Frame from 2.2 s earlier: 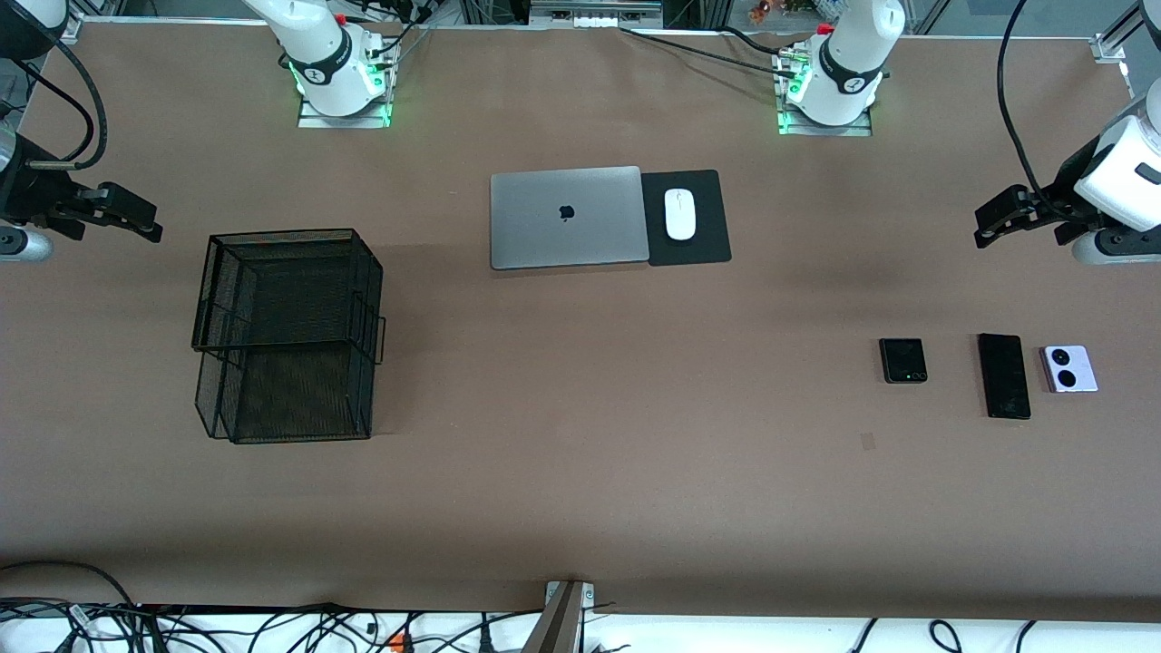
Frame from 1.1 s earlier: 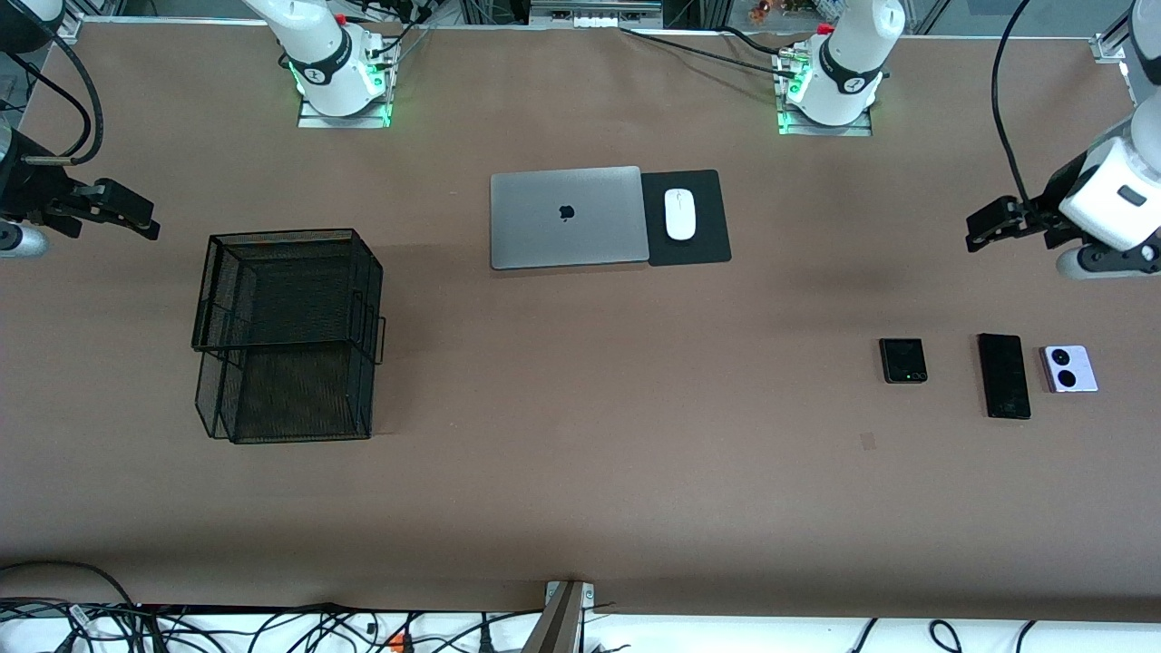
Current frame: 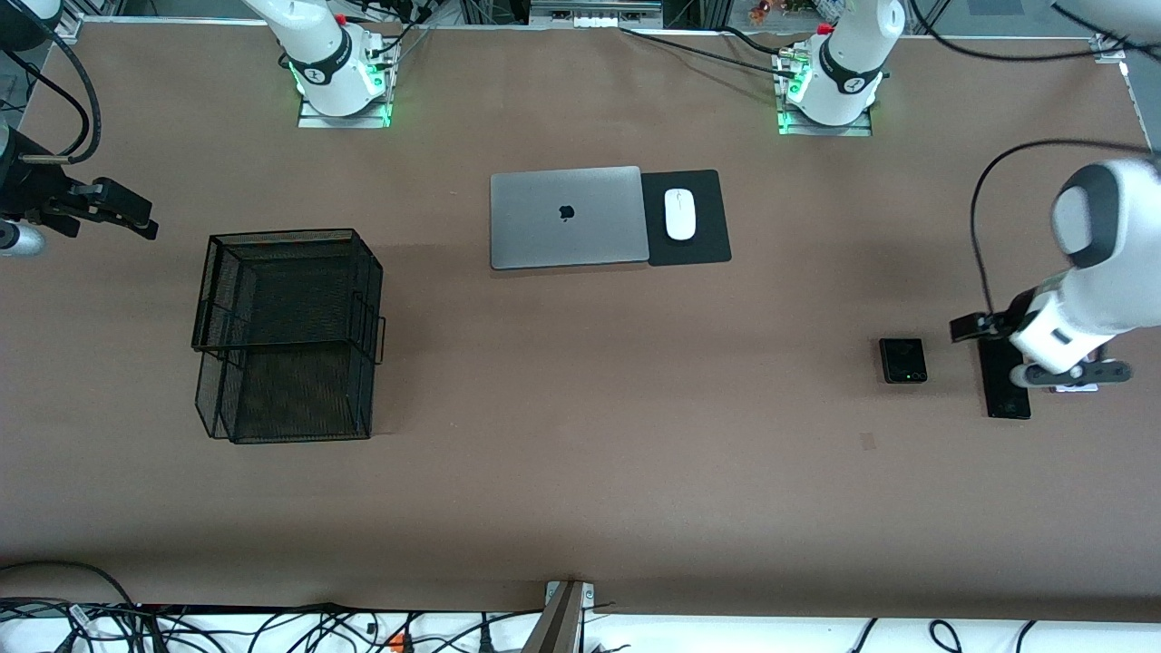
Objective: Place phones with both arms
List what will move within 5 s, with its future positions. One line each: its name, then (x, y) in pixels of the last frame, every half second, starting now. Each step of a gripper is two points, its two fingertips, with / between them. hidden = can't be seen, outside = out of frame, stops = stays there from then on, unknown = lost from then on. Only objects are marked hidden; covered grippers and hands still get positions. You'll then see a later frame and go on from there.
small square black phone: (902, 359) (902, 359) (902, 359) (902, 360) (902, 361) (902, 363) (877, 364) (772, 363) (620, 356) (600, 359) (600, 359)
robot's left gripper: (953, 338)/(1011, 335) (909, 369)/(960, 370) (893, 361)/(942, 362) (883, 360)/(929, 359) (878, 358)/(924, 358) (883, 361)/(920, 360) (881, 364)/(923, 367) (753, 353)/(794, 361) (600, 351)/(638, 354) (578, 355)/(624, 359) (648, 354)/(699, 352)
robot's right gripper: (80, 231)/(152, 234) (76, 231)/(148, 234) (74, 231)/(147, 234) (76, 228)/(148, 231) (76, 228)/(148, 231) (76, 228)/(148, 231) (76, 228)/(148, 231) (75, 228)/(148, 231) (75, 228)/(148, 231) (78, 229)/(150, 232) (106, 238)/(178, 237)

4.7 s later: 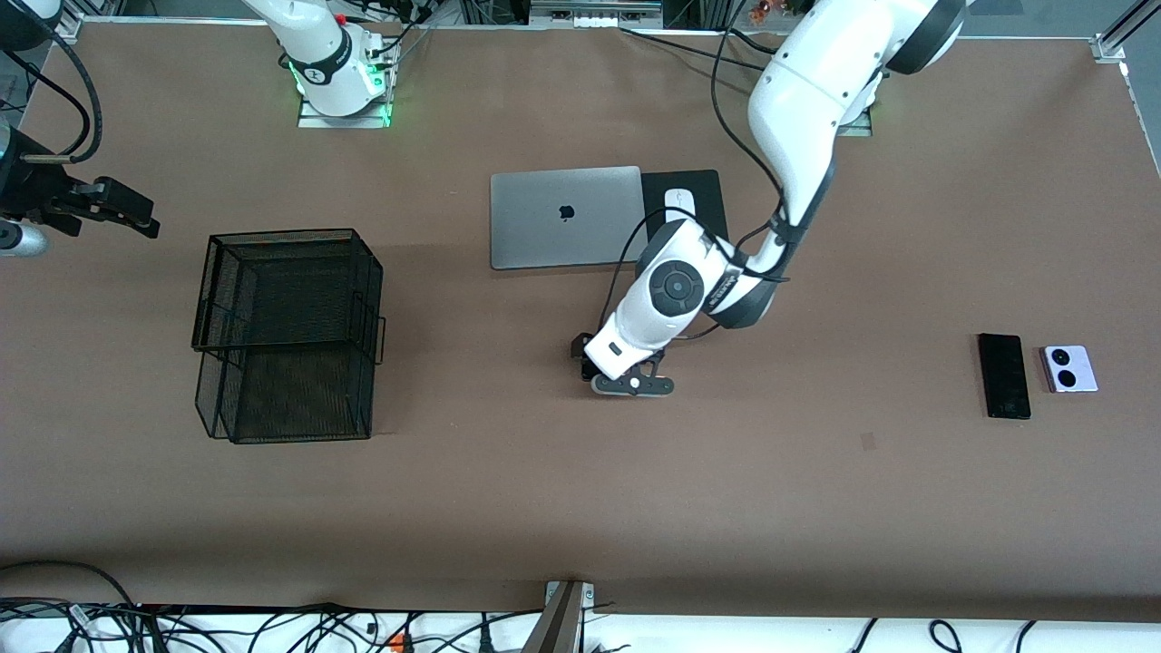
long black smartphone: (1003, 375) (1003, 375) hidden (1003, 375) (1003, 375) (1003, 375) (1003, 375) (1000, 373) (992, 368) (975, 362) (935, 356)
robot's left gripper: (583, 357)/(630, 360) (721, 352)/(777, 344) (882, 346)/(945, 344) (974, 355)/(1035, 354) (993, 372)/(1049, 378) (987, 375)/(1038, 383) (980, 374)/(1028, 379) (983, 375)/(1022, 379) (968, 367)/(1006, 373) (957, 363)/(998, 367) (910, 355)/(950, 356)
robot's right gripper: (81, 230)/(153, 233) (136, 247)/(207, 247) (302, 280)/(367, 282) (470, 291)/(530, 301) (549, 309)/(605, 312) (567, 338)/(619, 339) (572, 353)/(620, 352) (571, 352)/(618, 355) (577, 351)/(623, 353) (583, 352)/(622, 354) (569, 331)/(611, 335)

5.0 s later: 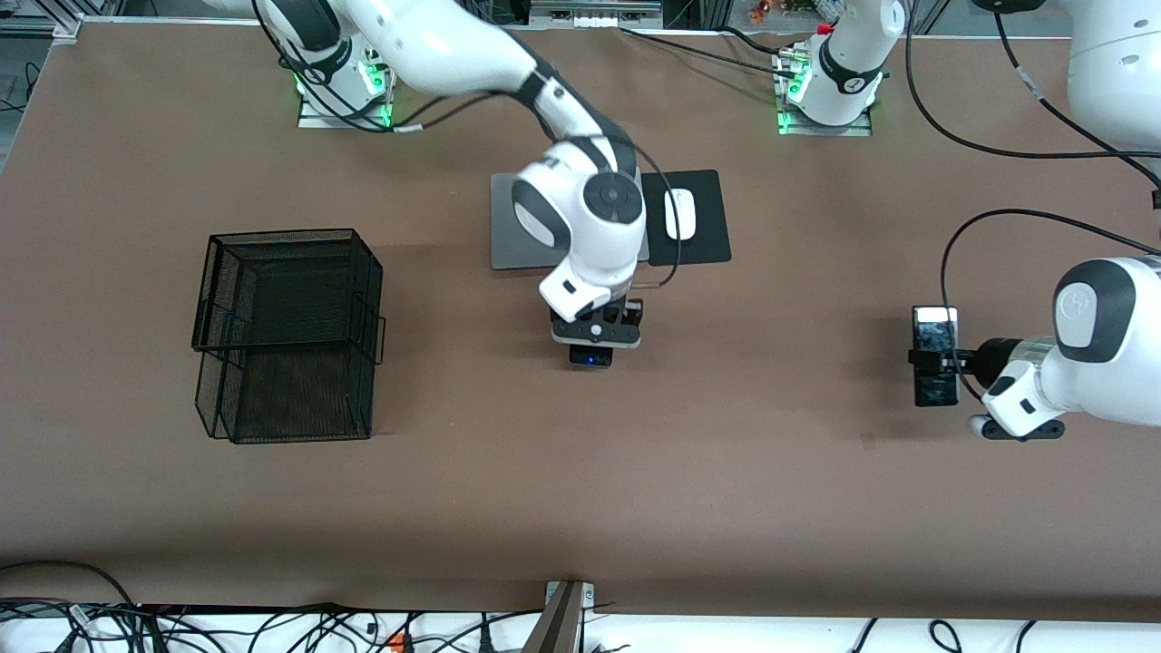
small square black phone: (591, 343) (499, 309) hidden (239, 274) (238, 285) stops
long black smartphone: (934, 355) (796, 355) (643, 364) (601, 357) stops
robot's left gripper: (910, 355)/(949, 356) (775, 356)/(814, 353) (621, 364)/(660, 364) (570, 353)/(606, 352) (583, 361)/(630, 362) (729, 350)/(782, 339) (911, 354)/(971, 344) (1041, 368)/(1102, 362) (1066, 369)/(1122, 368) (1048, 369)/(1099, 369) (1045, 369)/(1095, 369)
robot's right gripper: (568, 331)/(611, 335) (473, 291)/(526, 294) (293, 278)/(350, 276) (219, 263)/(265, 258) (219, 273)/(262, 270) (213, 283)/(262, 282) (189, 287)/(247, 285) (322, 293)/(383, 298) (504, 296)/(560, 307) (569, 307)/(621, 317) (570, 334)/(619, 333)

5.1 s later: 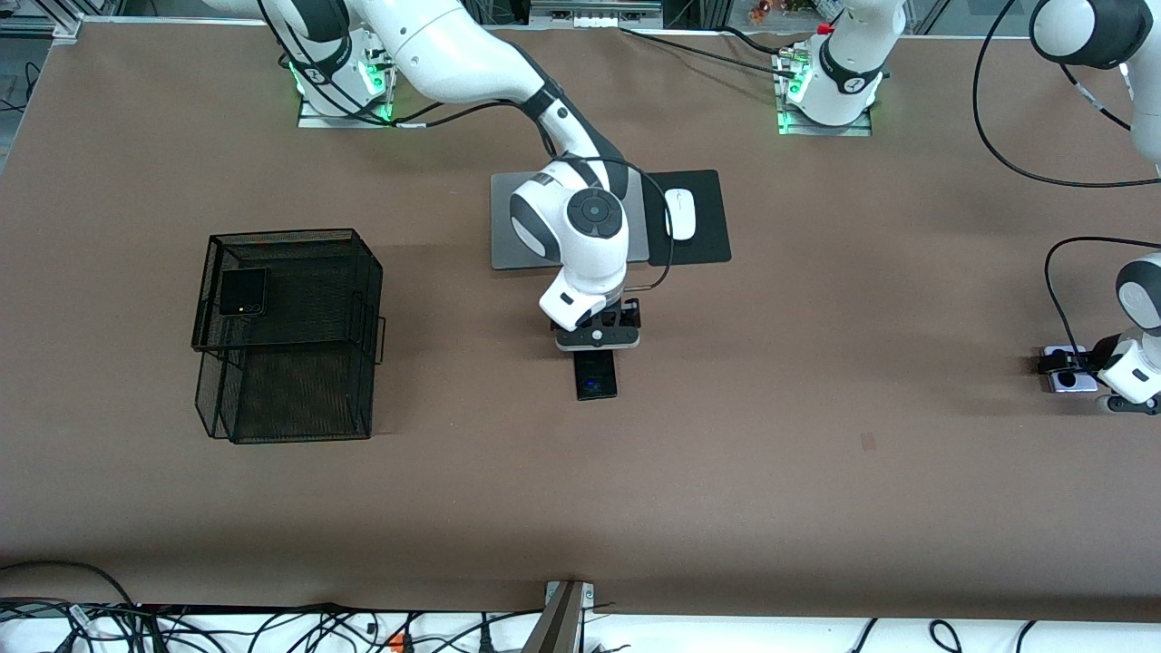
long black smartphone: (593, 355) (593, 355) (594, 355) (593, 350) (550, 334) (441, 311) (339, 289) (320, 281) (307, 284) (301, 292) (301, 292)
lilac flip phone: (1068, 368) (1068, 368) (1068, 364) (1041, 350) (940, 344) (784, 358) (640, 370) (617, 364) (604, 361) stops
robot's left gripper: (1044, 369)/(1094, 369) (1044, 370)/(1087, 370) (1040, 366)/(1082, 368) (1033, 344)/(1079, 348) (913, 336)/(957, 345) (719, 365)/(761, 366) (615, 370)/(654, 369) (580, 357)/(624, 357) (600, 356)/(648, 354) (766, 364)/(825, 359) (938, 317)/(1009, 324)
robot's right gripper: (570, 337)/(618, 336) (568, 349)/(614, 346) (569, 353)/(615, 349) (573, 353)/(611, 350) (560, 319)/(603, 319) (451, 294)/(502, 293) (309, 277)/(359, 272) (283, 259)/(326, 255) (284, 274)/(327, 271) (273, 286)/(327, 284) (268, 281)/(328, 279)

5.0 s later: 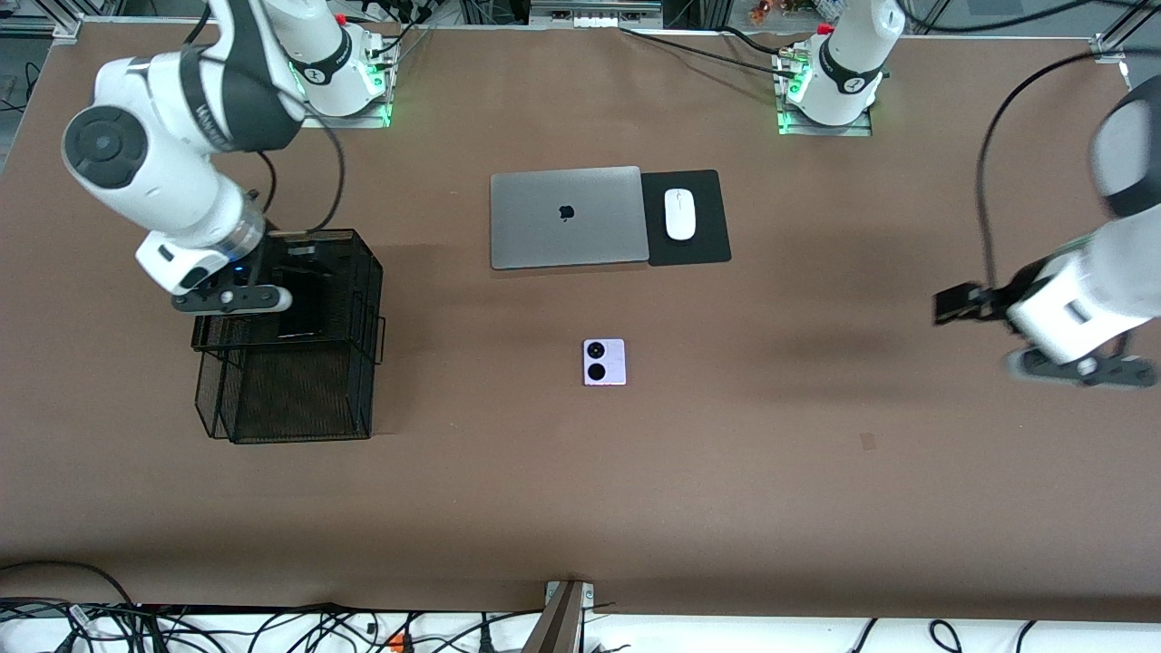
lilac flip phone: (604, 361) (604, 361) (604, 361) (604, 361) (604, 361) (604, 361) (604, 361) (604, 361) (602, 341) (538, 329) (381, 342)
robot's left gripper: (940, 316)/(1010, 323) (992, 263)/(1068, 267) (985, 230)/(1061, 232) (974, 237)/(1050, 237) (970, 255)/(1045, 251) (979, 262)/(1054, 257) stops
robot's right gripper: (269, 281)/(328, 279) (422, 281)/(480, 289) (539, 295)/(592, 308) (582, 311)/(632, 321) (581, 341)/(629, 347) (579, 356)/(626, 359) (578, 358)/(625, 360) (583, 359)/(623, 361) (578, 346)/(620, 351) (536, 310)/(587, 313) (363, 325)/(420, 321)

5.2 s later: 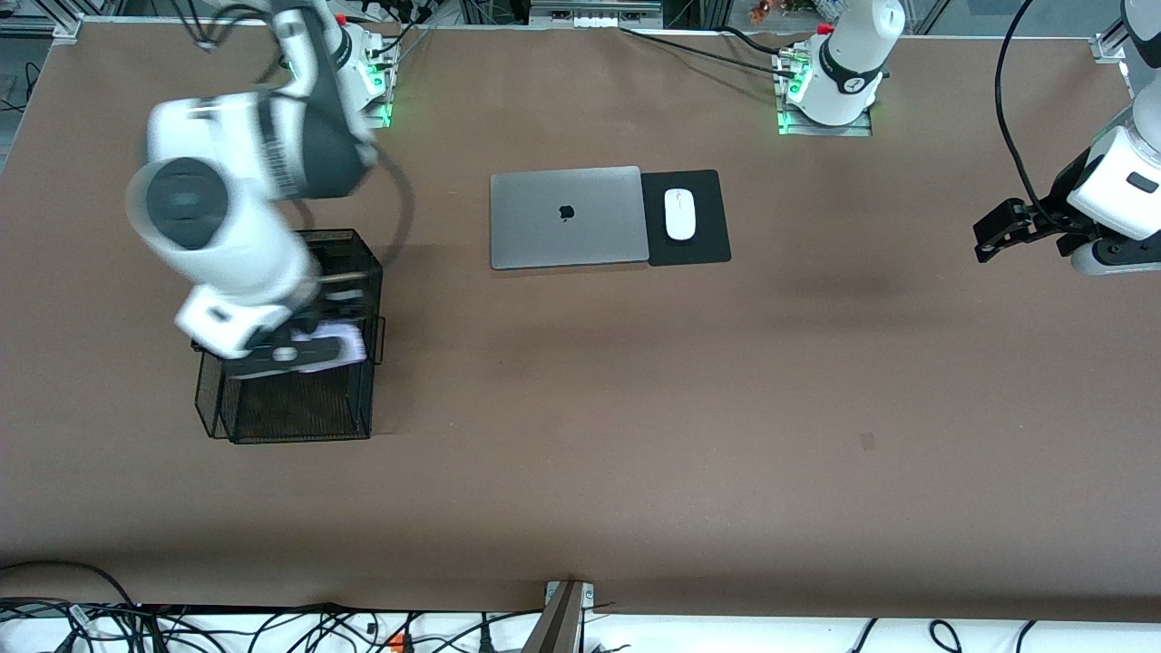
lilac flip phone: (332, 346) (257, 377) (285, 415) stops
robot's right gripper: (290, 332)/(348, 323) (224, 368)/(275, 354) (259, 409)/(304, 398) (265, 413)/(312, 403) (247, 402)/(297, 390) (213, 355)/(274, 344) (192, 307)/(260, 298) (188, 289)/(258, 283) (139, 265)/(209, 259) (79, 241)/(151, 241) (80, 234)/(153, 236)

